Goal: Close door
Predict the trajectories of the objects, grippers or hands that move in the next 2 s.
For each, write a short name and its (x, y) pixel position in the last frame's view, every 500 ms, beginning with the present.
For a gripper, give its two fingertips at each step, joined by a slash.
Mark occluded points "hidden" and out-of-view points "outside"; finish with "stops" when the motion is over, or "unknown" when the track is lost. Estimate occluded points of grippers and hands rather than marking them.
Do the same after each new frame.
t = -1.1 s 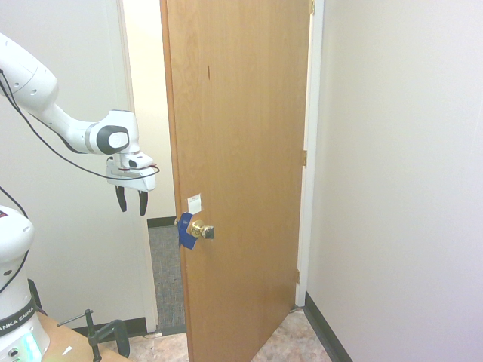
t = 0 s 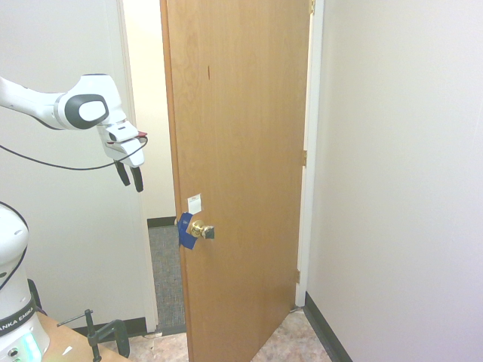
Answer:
robot gripper: (128, 185)/(140, 191) (151, 180)/(160, 188) (179, 180)/(185, 189) (200, 185)/(204, 193) (201, 188)/(205, 195)

